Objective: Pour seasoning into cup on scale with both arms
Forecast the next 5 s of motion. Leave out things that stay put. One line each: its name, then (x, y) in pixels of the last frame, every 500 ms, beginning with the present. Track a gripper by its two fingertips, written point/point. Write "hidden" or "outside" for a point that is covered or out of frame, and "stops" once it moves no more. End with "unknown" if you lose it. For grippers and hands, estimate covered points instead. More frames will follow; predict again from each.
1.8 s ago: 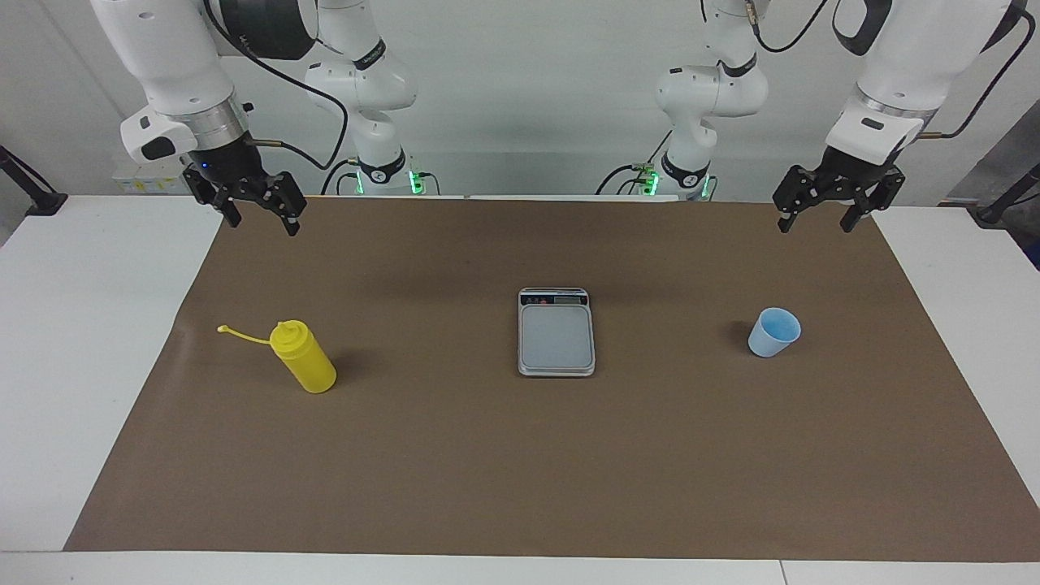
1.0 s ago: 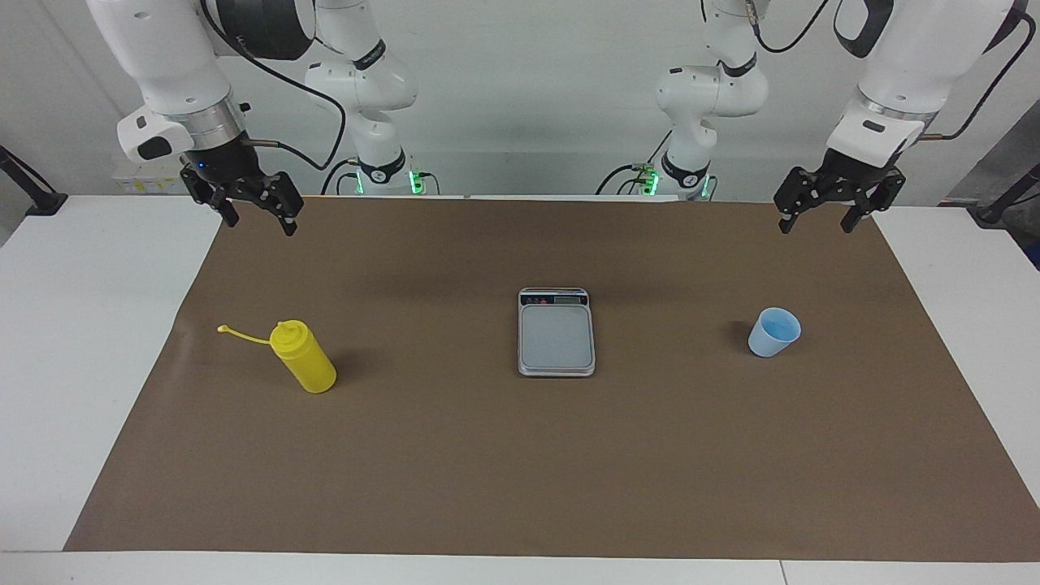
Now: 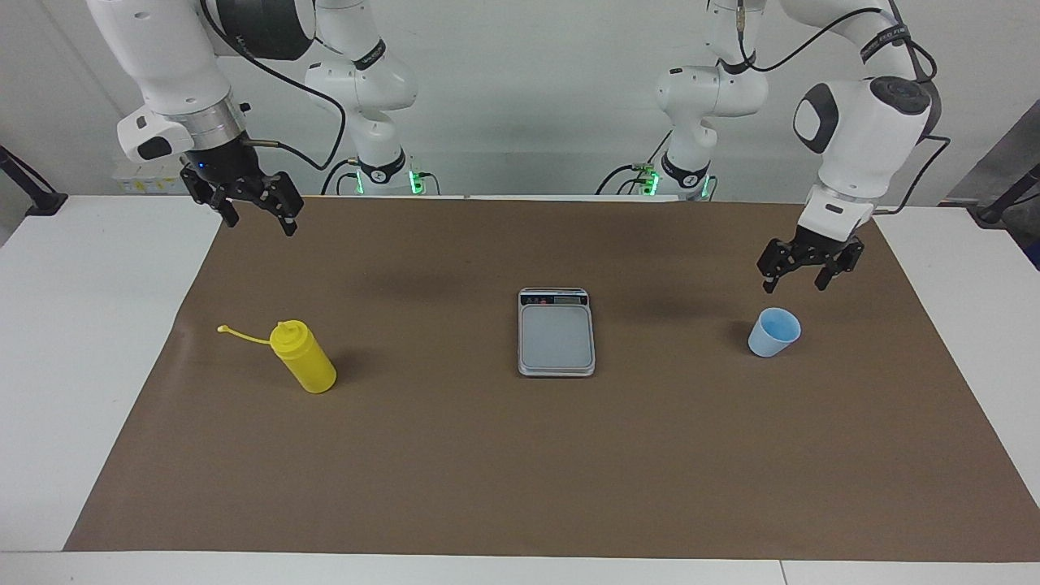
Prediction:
blue plastic cup: (774, 332) (774, 332) (774, 332) (774, 332) (774, 333) (774, 335) (775, 337) (774, 338) (767, 338) (692, 316) (656, 304)
robot's left gripper: (771, 291)/(819, 287) (756, 324)/(801, 321) (744, 325)/(788, 322) (740, 330)/(783, 327) (742, 332)/(777, 330) (754, 334)/(764, 333) (760, 334)/(762, 334) (765, 334)/(767, 334) (734, 335)/(736, 334) (677, 318)/(679, 317) (630, 302)/(631, 302)

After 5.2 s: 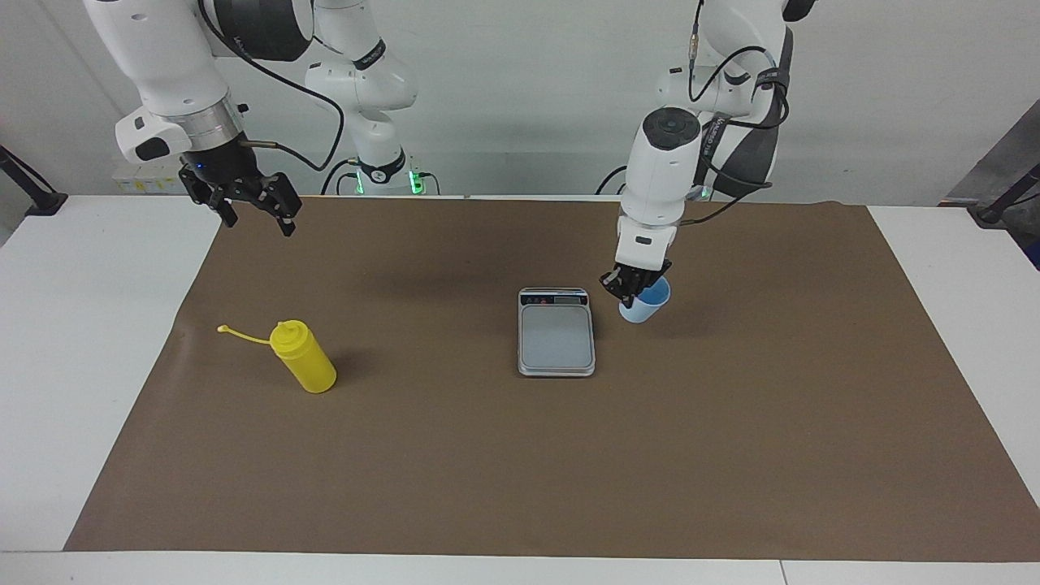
blue plastic cup: (645, 301) (617, 304) (595, 322) (586, 330) (572, 327) stops
robot's left gripper: (617, 300)/(619, 299) (599, 305)/(601, 304) (580, 328)/(582, 327) (572, 336)/(574, 335) (559, 333)/(560, 332) (557, 333)/(558, 332) (556, 337)/(558, 336) (554, 338)/(555, 337) (550, 341)/(559, 335) (550, 340)/(566, 329) (547, 334)/(563, 324)

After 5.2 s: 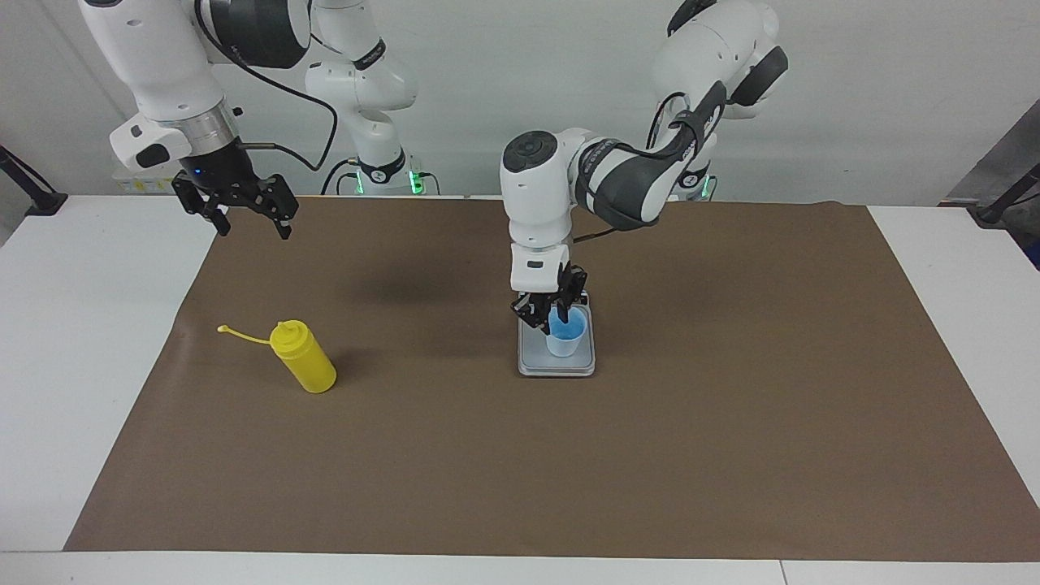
robot's left gripper: (549, 330)/(566, 319) (602, 316)/(621, 304) (707, 305)/(728, 295) (822, 270)/(847, 265) (815, 268)/(840, 265) (800, 252)/(827, 248) (807, 244)/(835, 240) (818, 258)/(847, 254) (817, 262)/(844, 258) (818, 260)/(849, 256) (816, 252)/(866, 245)
robot's right gripper: (227, 231)/(284, 234) (228, 241)/(285, 244) (240, 257)/(297, 253) (251, 279)/(307, 265) (248, 296)/(298, 274) (250, 317)/(295, 288) (255, 335)/(297, 304) (260, 349)/(301, 318) (272, 363)/(312, 332) (289, 369)/(327, 337) (293, 374)/(332, 342)

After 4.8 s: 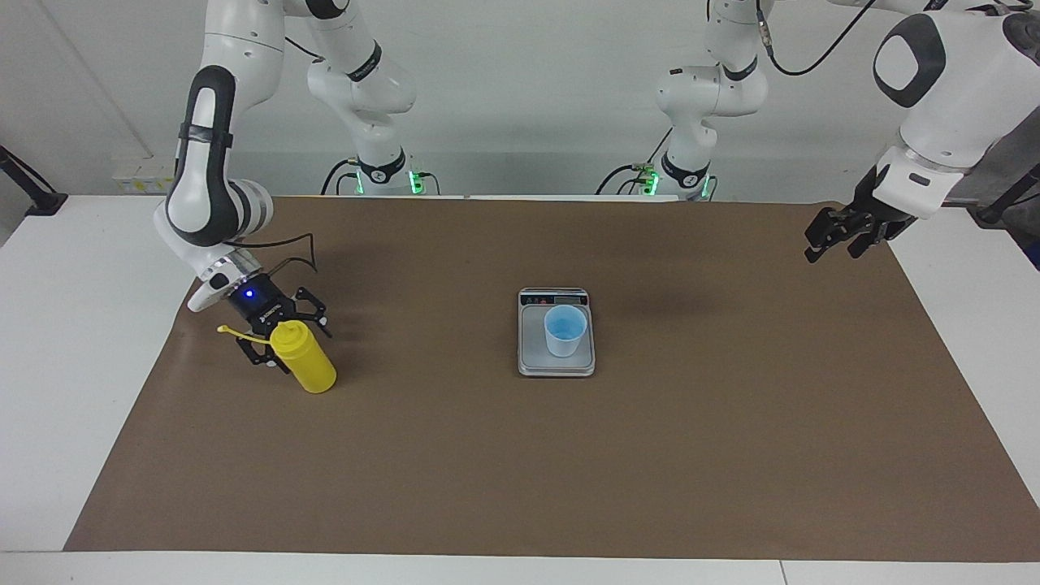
yellow squeeze bottle: (302, 356) (302, 356) (305, 357) (309, 359) (320, 357) (340, 350) (369, 346) (412, 337) (444, 329) (466, 322) (483, 320)
robot's left gripper: (814, 254)/(857, 249) (819, 246)/(873, 239) stops
robot's right gripper: (292, 372)/(331, 340) (291, 376)/(329, 344) (301, 375)/(327, 354) (309, 378)/(332, 360) (328, 371)/(351, 352) (346, 368)/(369, 350) (368, 363)/(390, 346) (415, 353)/(432, 338) (442, 345)/(453, 332) (460, 336)/(468, 326) (478, 335)/(481, 326)

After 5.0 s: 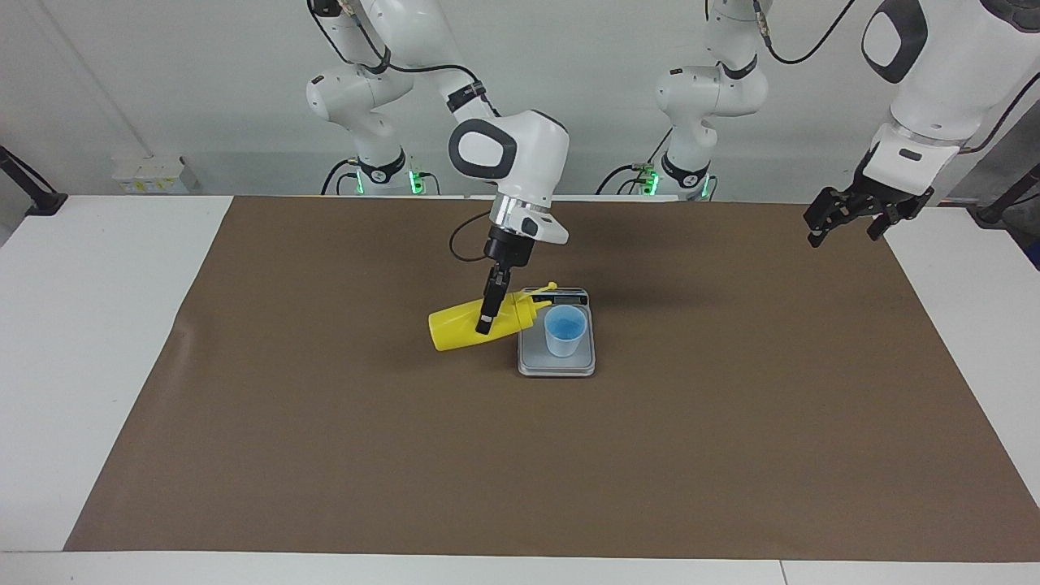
yellow squeeze bottle: (484, 320) (493, 318) (502, 316) (501, 318) (496, 322) (493, 324) (492, 325) (488, 327) (469, 340) (414, 346) (343, 351)
robot's right gripper: (480, 334)/(482, 326) (491, 327)/(490, 325) (505, 324)/(502, 328) (498, 327)/(495, 334) (495, 329)/(492, 336) (493, 329)/(490, 337) (494, 329)/(490, 337) (490, 331)/(487, 340) (468, 349)/(475, 353) (409, 356)/(427, 356) (324, 363)/(350, 359)

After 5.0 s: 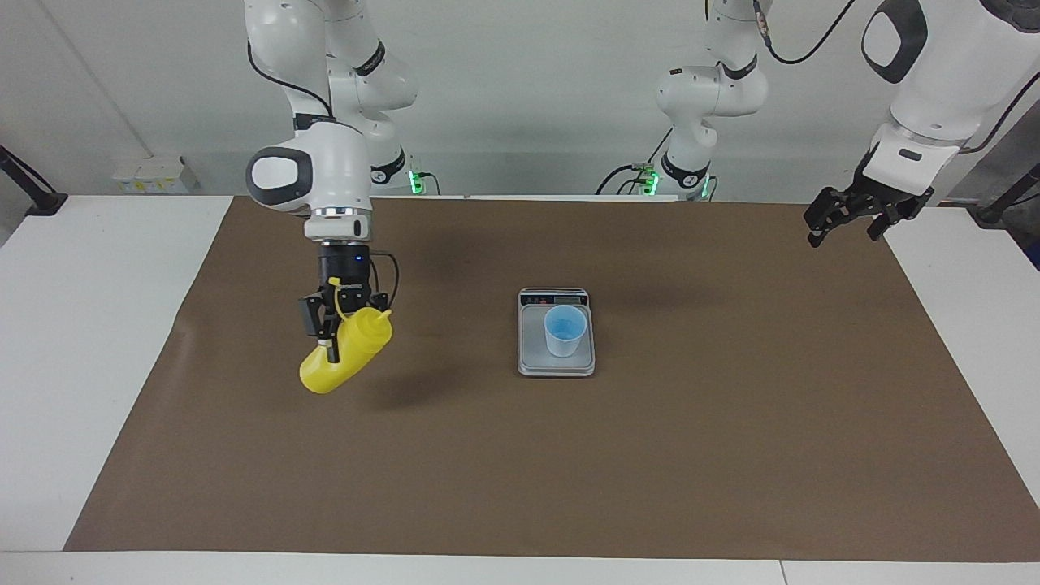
yellow squeeze bottle: (346, 351) (309, 349) (309, 352) (307, 362) (291, 369) (279, 367) (278, 358) (278, 356) (280, 355) (285, 356) (290, 361)
robot's right gripper: (332, 363)/(357, 359) (295, 363)/(324, 359) (295, 365)/(324, 360) (292, 377)/(324, 373) (272, 385)/(305, 381) (264, 383)/(296, 379) (265, 376)/(296, 370) (267, 372)/(297, 364) (270, 371)/(299, 362) (277, 371)/(305, 362) (286, 376)/(312, 365)

